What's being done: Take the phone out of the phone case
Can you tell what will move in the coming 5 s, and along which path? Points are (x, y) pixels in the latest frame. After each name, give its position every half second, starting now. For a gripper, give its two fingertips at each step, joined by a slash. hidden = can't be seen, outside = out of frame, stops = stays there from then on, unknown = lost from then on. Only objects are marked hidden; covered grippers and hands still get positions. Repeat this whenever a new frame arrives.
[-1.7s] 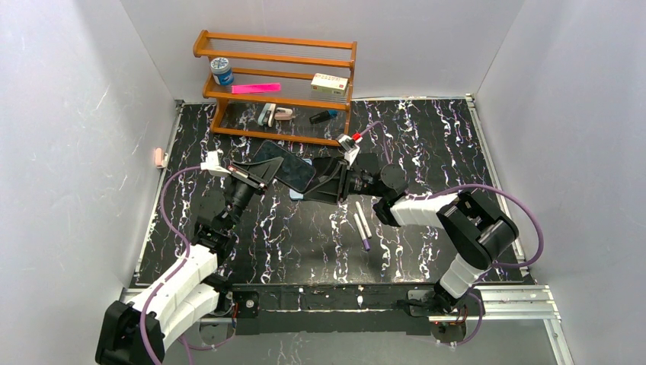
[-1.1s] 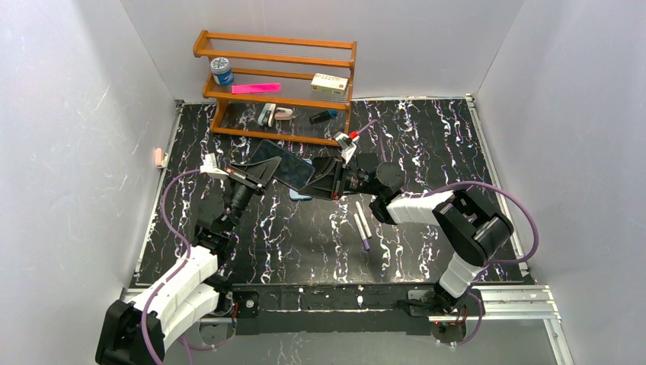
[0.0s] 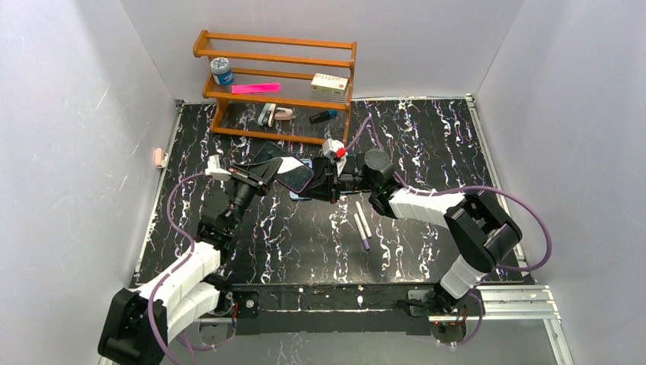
black-screen phone with purple edge: (284, 167) (284, 171) (286, 176) (291, 182) (291, 183) (289, 184) (287, 184) (286, 181) stops
black phone case: (284, 167) (284, 171) (286, 176) (291, 182) (291, 183) (289, 184) (287, 184) (286, 181) stops
left gripper: (282, 158)/(277, 169) (286, 163)/(280, 173) (291, 169)/(284, 178) (296, 177)/(289, 182) (297, 178)/(290, 183) (297, 178)/(290, 184) (297, 176)/(289, 183) (295, 172)/(288, 179) (293, 170)/(286, 178) stops
right gripper: (300, 193)/(306, 185) (307, 206)/(311, 189) (309, 214)/(312, 192) (303, 214)/(307, 193) (302, 212)/(306, 196) stops

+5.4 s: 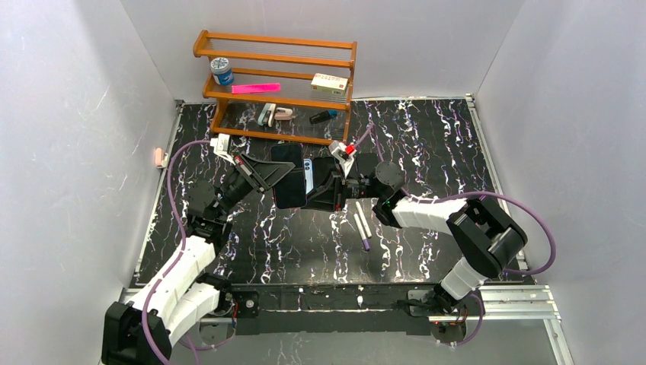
black-screen phone with purple edge: (289, 175) (289, 172) (291, 170) (292, 174) (291, 173) (290, 172) (289, 171) (294, 164) (300, 155) (306, 147) (309, 144)
black phone case: (289, 175) (289, 172) (291, 170) (292, 174) (291, 173) (290, 172) (289, 171) (294, 164) (300, 155) (306, 147) (309, 144)
left gripper: (295, 165)/(288, 174) (295, 162)/(288, 171) (296, 160)/(289, 170) (297, 163)/(289, 173) (296, 162)/(289, 171) (295, 160)/(288, 170) (294, 159)/(287, 169) (296, 166)/(290, 175) (300, 174)/(293, 182) (303, 182)/(297, 189) (307, 182)/(300, 189)
right gripper: (301, 207)/(306, 197) (302, 204)/(307, 195) (306, 202)/(310, 193) (311, 195)/(314, 188) (310, 196)/(313, 190) (308, 196)/(311, 192) (306, 197)/(309, 193) (308, 189)/(312, 186) (311, 179)/(315, 179) (314, 169)/(318, 172) (316, 168)/(320, 171)

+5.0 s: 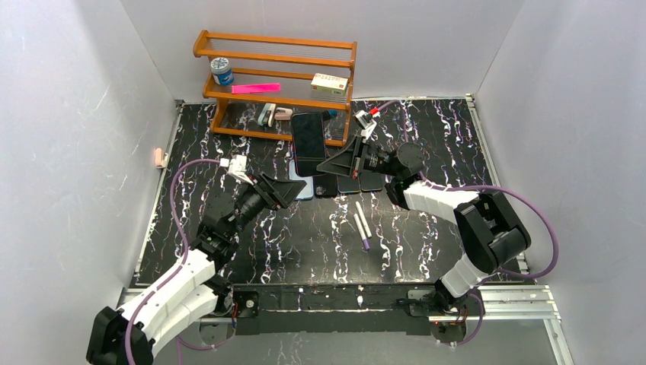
black-screen phone with purple edge: (309, 144) (311, 142) (312, 144) (313, 147) (313, 150) (312, 155) (312, 165) (330, 162) (377, 143) (396, 155) (393, 165)
black phone case: (309, 144) (311, 142) (312, 144) (313, 147) (313, 150) (310, 153) (299, 148) (273, 146) (268, 160) (273, 175) (276, 180)
left gripper: (307, 182)/(300, 189) (310, 178)/(303, 185) (308, 176)/(302, 184) (306, 174)/(302, 183) (304, 173)/(301, 182) (303, 171)/(300, 181) (297, 166)/(294, 175) (275, 165)/(274, 174) (267, 173)/(265, 180) (270, 183)/(267, 189) (273, 184)/(269, 191)
right gripper: (316, 167)/(320, 170) (318, 166)/(322, 169) (319, 169)/(323, 171) (320, 171)/(324, 173) (320, 174)/(324, 176) (320, 178)/(324, 180) (321, 188)/(325, 186) (338, 184)/(342, 182) (381, 161)/(385, 162) (399, 169)/(402, 170) (398, 176)/(402, 179)

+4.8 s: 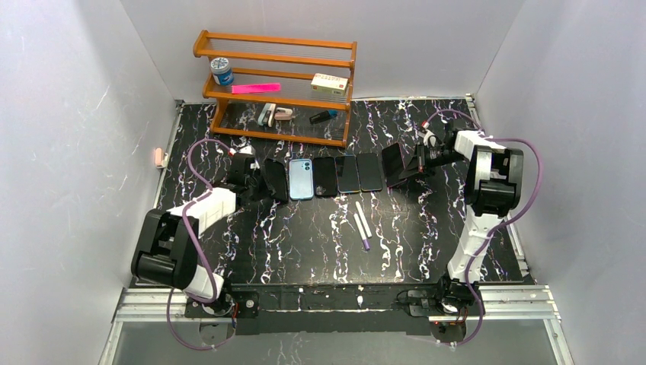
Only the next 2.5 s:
left gripper: (272, 186)/(268, 192) (274, 182)/(270, 191) (277, 179)/(271, 190) (280, 176)/(273, 190) (269, 162)/(272, 180) (259, 148)/(271, 170)
right gripper: (398, 177)/(402, 178) (398, 174)/(403, 179) (398, 171)/(404, 180) (398, 167)/(406, 181) (402, 145)/(401, 166) (407, 121)/(397, 151)

